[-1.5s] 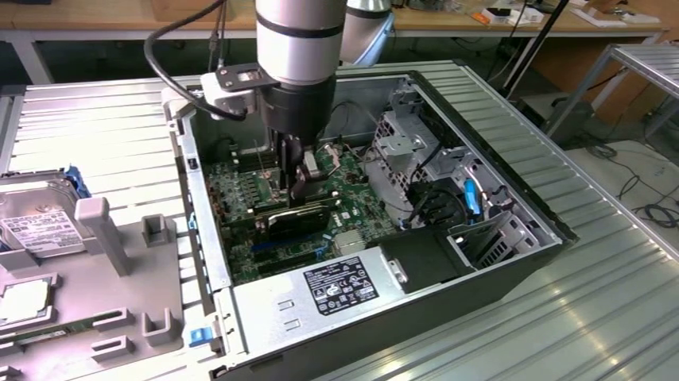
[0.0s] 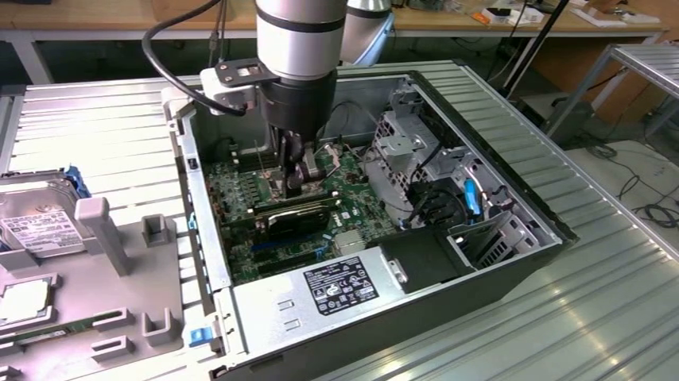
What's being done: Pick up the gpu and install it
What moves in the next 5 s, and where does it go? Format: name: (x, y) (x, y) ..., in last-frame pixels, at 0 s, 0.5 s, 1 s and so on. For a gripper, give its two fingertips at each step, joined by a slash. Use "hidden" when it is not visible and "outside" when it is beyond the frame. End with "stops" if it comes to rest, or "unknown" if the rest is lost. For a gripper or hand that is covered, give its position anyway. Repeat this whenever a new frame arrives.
gripper: (290, 189)/(292, 194) (291, 191)/(291, 191) (284, 193)/(284, 193) (281, 193)/(281, 193) (269, 195)/(269, 196) (259, 196)/(259, 197) (244, 197)/(244, 197) (223, 200)/(223, 201) (218, 203)/(218, 203) (223, 214)/(223, 214) (223, 211)/(223, 211)

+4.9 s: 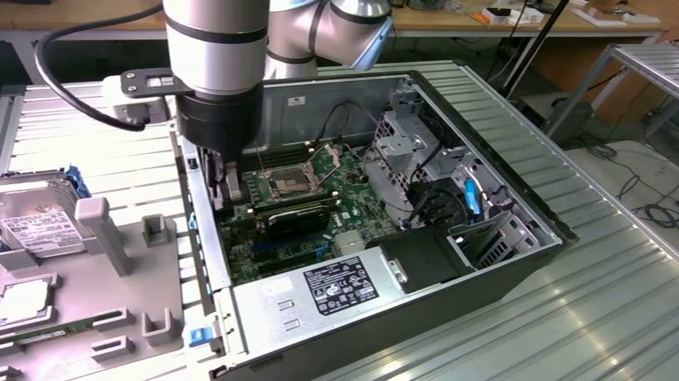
gripper: (223, 212)/(223, 212) (223, 210)/(223, 210) (221, 210)/(222, 210) (221, 211)/(221, 211) (221, 211)/(221, 212) (221, 212)/(222, 213) (222, 213)/(222, 214) (220, 207)/(220, 208) (220, 200)/(220, 200) (225, 197)/(226, 198) (236, 196)/(236, 197)

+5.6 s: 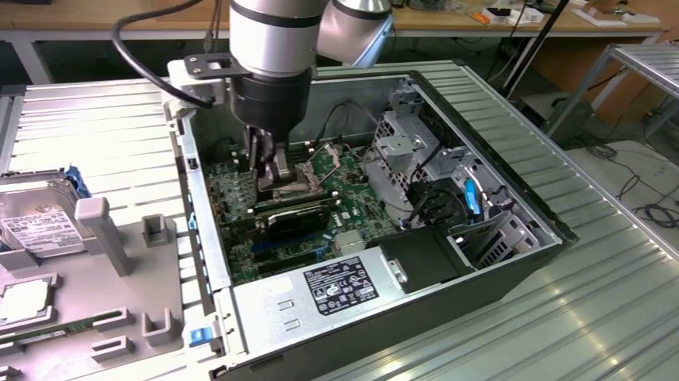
gripper: (261, 195)/(261, 196) (279, 198)/(279, 198) (277, 204)/(277, 204) (277, 210)/(277, 210) (277, 213)/(277, 213) (276, 214)/(277, 214) (276, 215)/(276, 215) (269, 207)/(269, 208) (255, 209)/(255, 209) (241, 210)/(241, 210) (229, 211)/(229, 212)

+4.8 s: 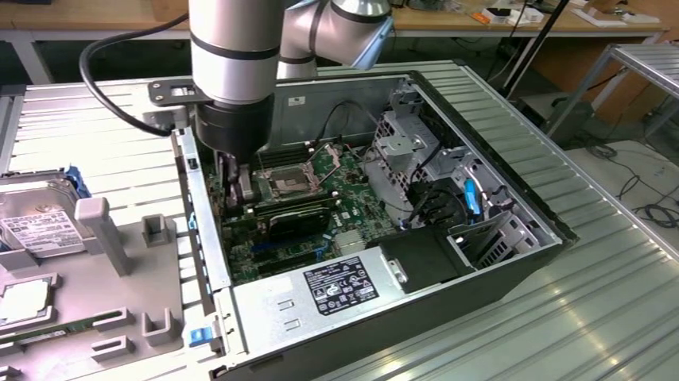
gripper: (234, 211)/(234, 211) (225, 212)/(225, 212) (221, 213)/(222, 213) (218, 213)/(218, 214) (219, 213)/(219, 214) (223, 208)/(223, 208) (223, 206)/(223, 207) (221, 206)/(221, 207) stops

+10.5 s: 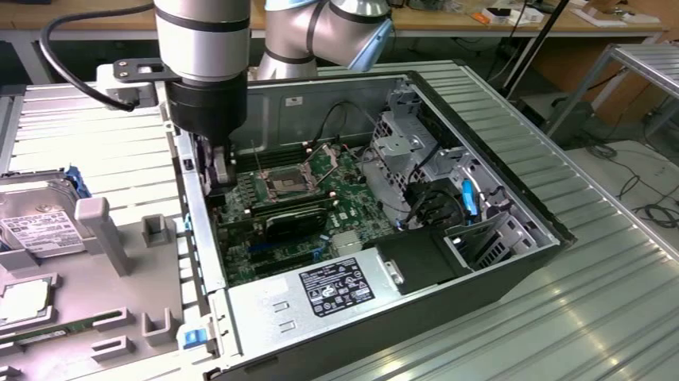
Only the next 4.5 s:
gripper: (211, 202)/(211, 202) (219, 202)/(219, 202) (227, 201)/(227, 202) (226, 202)/(226, 202) (223, 200)/(223, 200) (220, 199)/(220, 199) stops

